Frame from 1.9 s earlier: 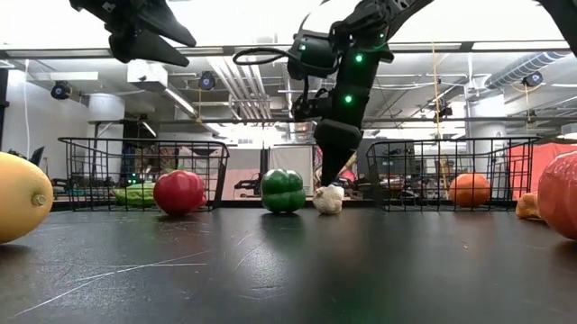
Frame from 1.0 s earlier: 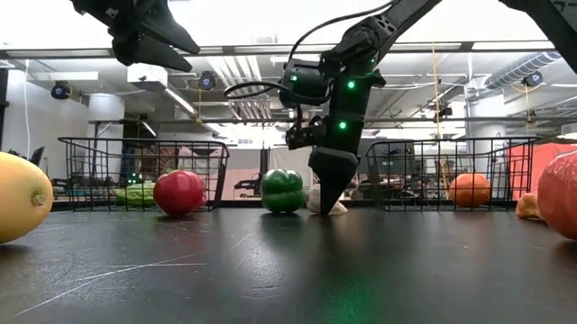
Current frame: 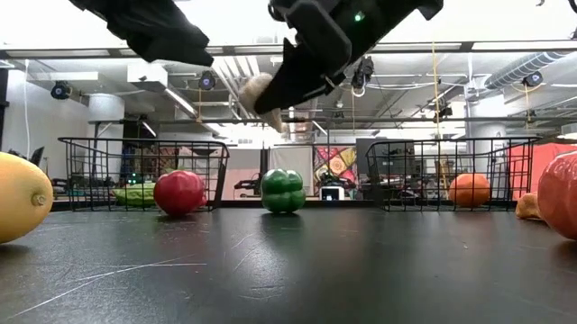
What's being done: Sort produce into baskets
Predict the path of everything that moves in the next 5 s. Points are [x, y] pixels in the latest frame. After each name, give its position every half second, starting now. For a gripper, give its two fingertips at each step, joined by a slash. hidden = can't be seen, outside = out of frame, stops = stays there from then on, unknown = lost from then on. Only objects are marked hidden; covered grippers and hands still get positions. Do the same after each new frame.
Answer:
white garlic bulb: [261, 98] [248, 71] [247, 72] [247, 73] [242, 71] [212, 70] [168, 102] [137, 130] [138, 137] [100, 197] [99, 198]
left gripper: [209, 41]/[214, 63] [245, 21]/[244, 45] [257, 43]/[251, 60] [261, 55]/[254, 67] [254, 55]/[247, 65] [220, 55]/[213, 64] [176, 98]/[170, 98] [143, 134]/[140, 128] [142, 147]/[140, 140] [142, 148]/[142, 142] [160, 107]/[163, 98]
right gripper: [256, 111]/[264, 101] [241, 82]/[252, 74] [241, 82]/[252, 74] [240, 83]/[254, 77] [245, 70]/[267, 79] [273, 40]/[285, 62] [279, 49]/[291, 69] [283, 55]/[295, 73] [300, 76]/[313, 91] [311, 84]/[322, 100] [429, 96]/[423, 102]

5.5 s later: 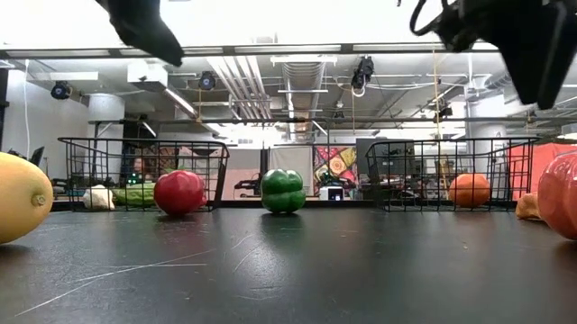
dark red pomegranate: hidden hidden hidden hidden hidden hidden hidden [545, 71] [438, 62] [379, 82] [398, 123]
left gripper: [179, 66]/[184, 54] [170, 47]/[173, 40] [170, 47]/[174, 40] [171, 47]/[174, 40] [171, 47]/[175, 40] [174, 35]/[174, 53] [176, 38]/[175, 54] [179, 32]/[179, 50] [181, 29]/[180, 48] stops
right gripper: [546, 109]/[524, 103] [563, 7]/[530, 31] [575, 36]/[575, 29] outside outside outside outside [509, 36]/[575, 50] [414, 44]/[462, 55] [362, 77]/[397, 83] [382, 122]/[415, 123]

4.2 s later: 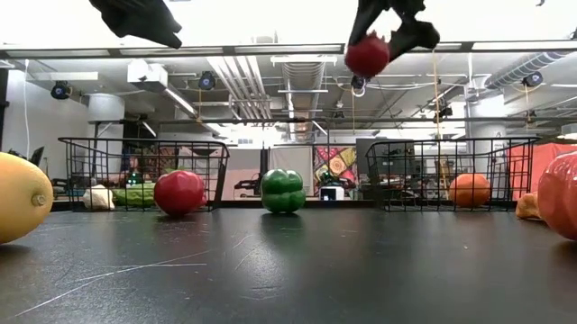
dark red pomegranate: [367, 57] [386, 98] [406, 140] [421, 174] [419, 181] [416, 192] stops
left gripper: [181, 28]/[180, 48] [181, 26]/[181, 47] [180, 23]/[182, 47] [180, 21]/[183, 47] [180, 19]/[184, 46] [180, 21]/[174, 43] [161, 50]/[123, 46] [93, 106]/[41, 82] [61, 139]/[2, 114] [53, 166]/[0, 154] [55, 184]/[0, 179]
right gripper: [350, 50]/[386, 59] [370, 95]/[404, 99] [390, 140]/[422, 139] [406, 177]/[436, 172] [404, 180]/[434, 176] [396, 168]/[425, 169] [373, 107]/[399, 117] [363, 66]/[386, 84] [360, 59]/[381, 80] [355, 66]/[378, 85] [354, 67]/[377, 86]

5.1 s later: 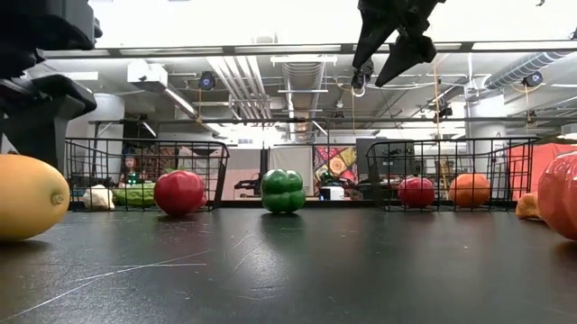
yellow mango: [23, 197] [30, 197] [36, 197] [56, 176] hidden hidden hidden hidden hidden [253, 28] [333, 78]
left gripper: [56, 187]/[0, 183] [57, 189]/[0, 187] [58, 191]/[0, 191] [70, 167]/[34, 178] outside outside outside outside outside [211, 1]/[211, 14] [188, 13]/[190, 41]
right gripper: [353, 67]/[377, 86] [353, 67]/[376, 86] [352, 67]/[375, 86] [329, 44]/[350, 44] [304, 25]/[329, 0] outside outside outside outside [236, 21]/[268, 28] [314, 75]/[341, 71]

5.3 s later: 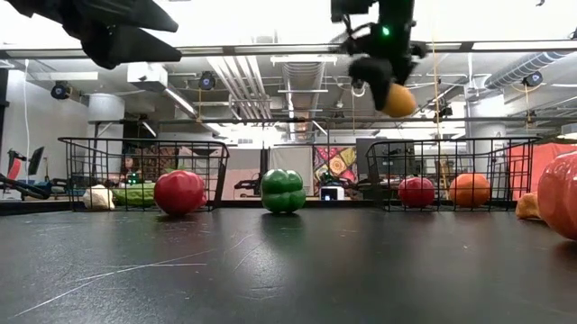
yellow mango: [394, 100] [411, 125] [427, 151] [441, 174] [442, 188] [443, 193] stops
orange carrot: [546, 207] [546, 207] [546, 207] [546, 207] [546, 207] [546, 207] [546, 207] [546, 207] [546, 207] [545, 207] [503, 160]
left gripper: [178, 28]/[181, 57] [178, 30]/[181, 59] [178, 33]/[180, 61] [178, 35]/[179, 63] [178, 34]/[179, 63] [175, 30]/[176, 56] [168, 22]/[172, 46] [162, 14]/[167, 35] [160, 23]/[165, 38] [157, 31]/[170, 58] [179, 40]/[173, 44]
right gripper: [379, 111]/[400, 95] [395, 135]/[418, 122] [411, 159]/[435, 149] [422, 176]/[448, 169] [416, 167]/[442, 160] [437, 163]/[467, 158] [477, 162]/[513, 161] [517, 161]/[559, 163] [536, 203]/[575, 203] [546, 214]/[572, 214] [492, 175]/[523, 164]

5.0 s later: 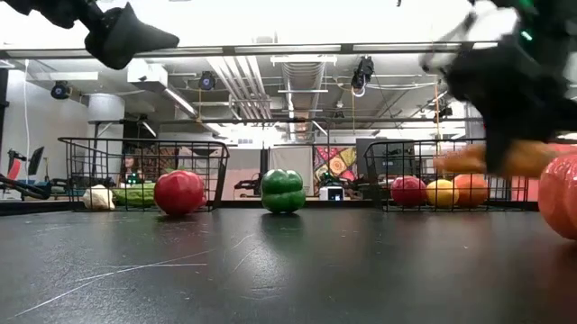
orange carrot: [503, 160] [380, 66] [297, 30] [247, 32] [236, 30] [232, 39] [200, 50] [143, 86] [134, 106] [146, 129] [159, 148]
left gripper: [179, 40]/[173, 44] [197, 19]/[191, 23] [218, 11]/[212, 14] [234, 9]/[229, 13] [236, 3]/[231, 8] [233, 0]/[226, 7] [209, 23]/[193, 31] [160, 73]/[141, 67] [152, 99]/[138, 91] [165, 124]/[154, 118] [178, 142]/[166, 136]
right gripper: [492, 175]/[523, 164] [369, 71]/[397, 71] [284, 27]/[311, 33] [228, 29]/[256, 34] [216, 30]/[243, 33] [234, 9]/[242, 40] [281, 0]/[288, 21] [277, 2]/[289, 26] [276, 2]/[289, 26] [277, 4]/[290, 29] [278, 8]/[292, 33]

